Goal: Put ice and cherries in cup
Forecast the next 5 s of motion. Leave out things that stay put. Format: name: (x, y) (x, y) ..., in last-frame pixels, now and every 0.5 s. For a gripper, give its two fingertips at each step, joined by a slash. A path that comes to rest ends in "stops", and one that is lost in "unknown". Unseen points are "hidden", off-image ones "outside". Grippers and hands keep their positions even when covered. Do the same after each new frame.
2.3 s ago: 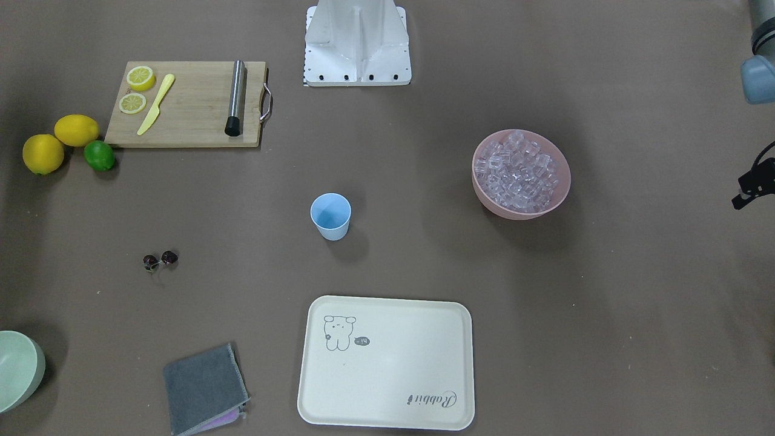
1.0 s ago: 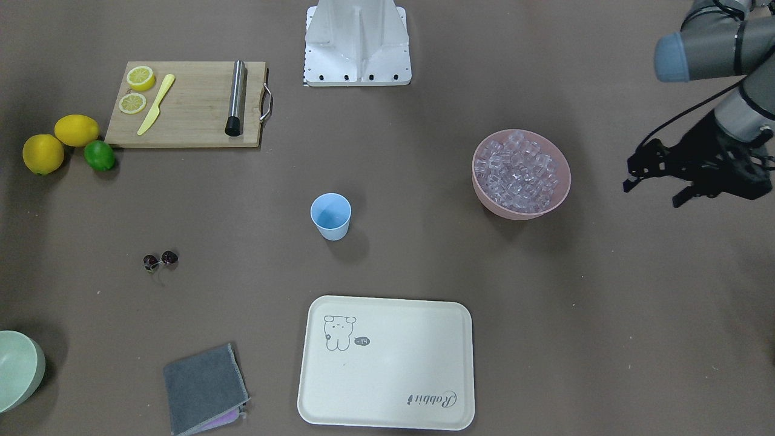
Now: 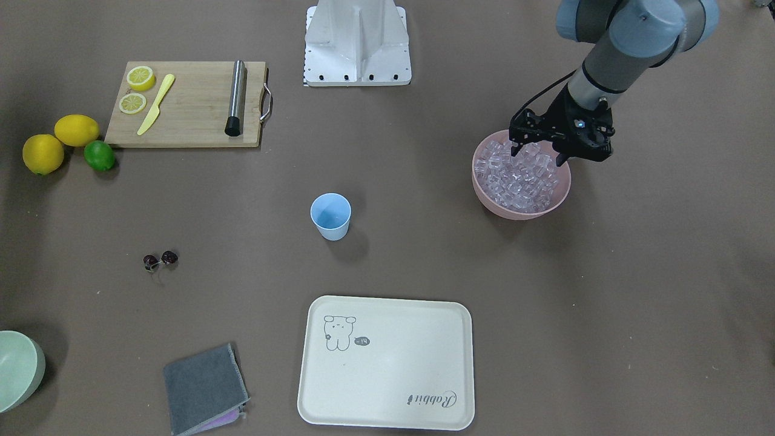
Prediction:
clear ice cube: (535, 160) (535, 160) (535, 160) (535, 160) (535, 160) (536, 159) (530, 161) (513, 164) (441, 171) (369, 179) (329, 189)
robot's left gripper: (553, 164)/(512, 154) (545, 164)/(505, 155) (549, 163)/(511, 155) (549, 164)/(514, 157) (547, 164)/(517, 159) (546, 164)/(525, 160) (541, 163)/(532, 162) (509, 173)/(498, 170) (390, 185)/(379, 182) (336, 187)/(325, 185) (336, 192)/(324, 190)

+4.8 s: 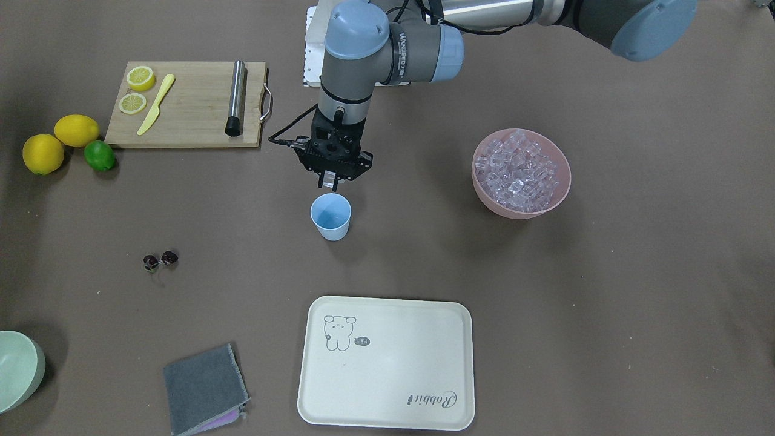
clear ice cube: (329, 183) (329, 196) (329, 209) (329, 223) stops
robot's left gripper: (333, 189)/(322, 186) (338, 200)/(327, 198) (334, 214)/(323, 211) (337, 218)/(321, 214) (420, 210)/(375, 197) (525, 183)/(482, 176) (549, 186)/(507, 182) (550, 193)/(508, 190) (544, 193)/(504, 189) (541, 192)/(505, 189) (536, 190)/(502, 186)

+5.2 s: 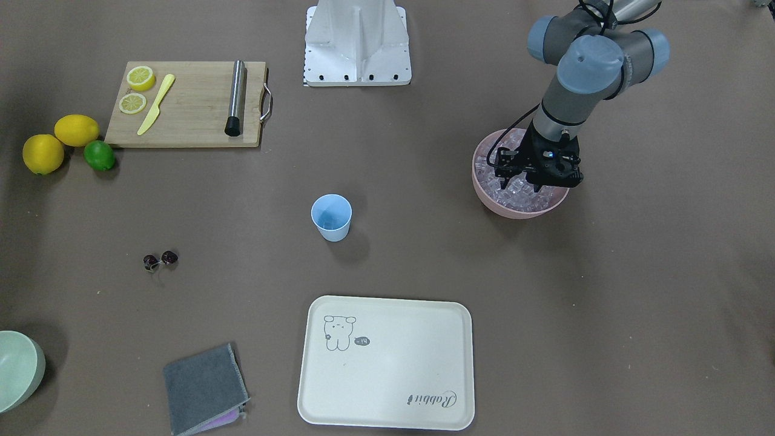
clear ice cube: (517, 184) (516, 183) (514, 179) (512, 174) (484, 178) (423, 193) (374, 206) (360, 209) (347, 212) (337, 215) (337, 219)
robot's left gripper: (533, 190)/(504, 187) (523, 188)/(507, 186) (529, 186)/(501, 183) (515, 184)/(504, 183) (501, 175)/(490, 174) (440, 182)/(428, 180) (369, 210)/(357, 208) (346, 210)/(334, 208) (342, 215)/(331, 213) (346, 218)/(331, 215) (399, 217)/(353, 209)

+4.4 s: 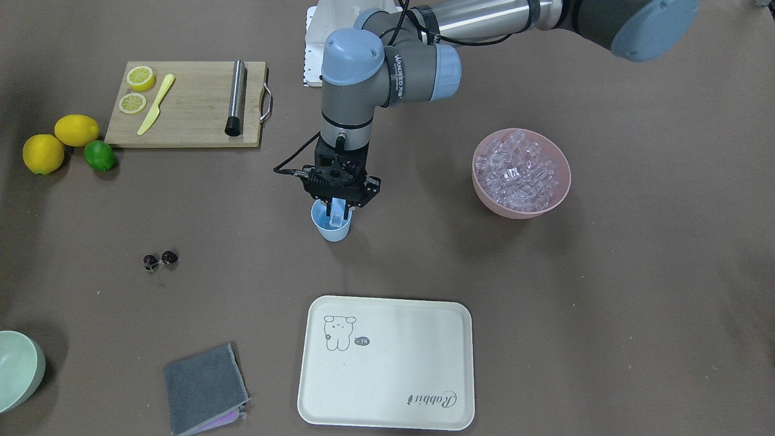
clear ice cube: (518, 173) (518, 173) (518, 173) (518, 173) (518, 173) (518, 173) (518, 173) (518, 172) (515, 168) (480, 170) (373, 205)
robot's left gripper: (344, 217)/(332, 215) (373, 218)/(328, 210) (484, 202)/(439, 196) (536, 189)/(493, 187) (550, 181)/(509, 180) (544, 179)/(504, 178) (539, 177)/(501, 176) (527, 178)/(506, 177) (522, 171)/(500, 169) (460, 182)/(435, 178) (383, 215)/(357, 209)

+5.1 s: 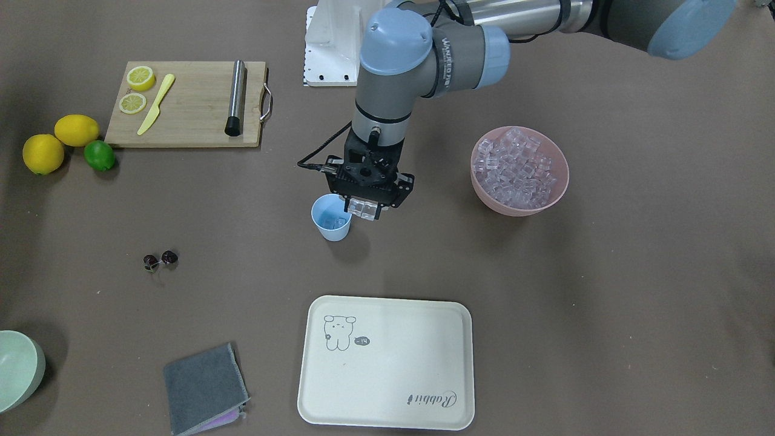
clear ice cube: (362, 208) (349, 207) (335, 206) (331, 214) stops
robot's left gripper: (378, 216)/(352, 210) (350, 214)/(326, 208) (346, 216)/(322, 209) (344, 219)/(318, 211) (357, 224)/(312, 210) (435, 236)/(388, 223) (521, 239)/(473, 227) (539, 242)/(491, 232) (543, 242)/(495, 233) (539, 241)/(492, 231) (536, 237)/(488, 227)
robot's right gripper: outside outside outside outside outside outside (47, 233)/outside (152, 263)/(102, 271) (182, 261)/(133, 269) (176, 258)/(129, 266) (181, 264)/(136, 273)

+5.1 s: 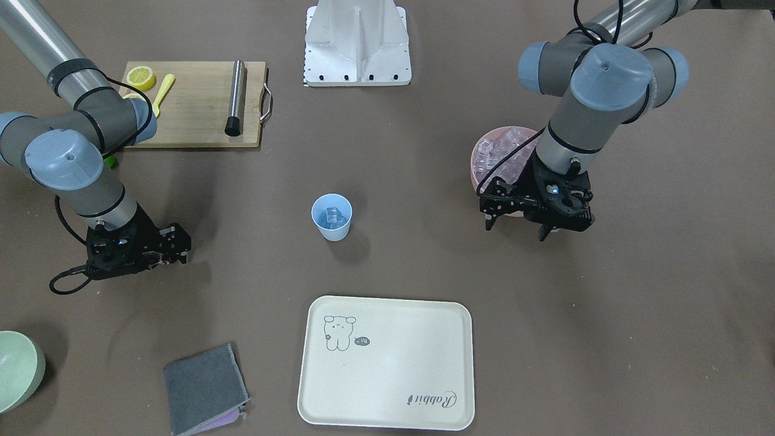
pair of dark cherries: (160, 260) (160, 260) (160, 260) (160, 260) (163, 256) (180, 234) (215, 217) (267, 205) (305, 200) (319, 206) (333, 213)
robot's right gripper: (180, 264)/(137, 273) (176, 264)/(133, 273) (176, 262)/(134, 271) (174, 265)/(144, 271) (170, 265)/(154, 268) (175, 250)/(160, 252) (241, 216)/(225, 218) (304, 206)/(289, 207) (337, 214)/(323, 215) (347, 218)/(333, 219) (357, 213)/(324, 215)

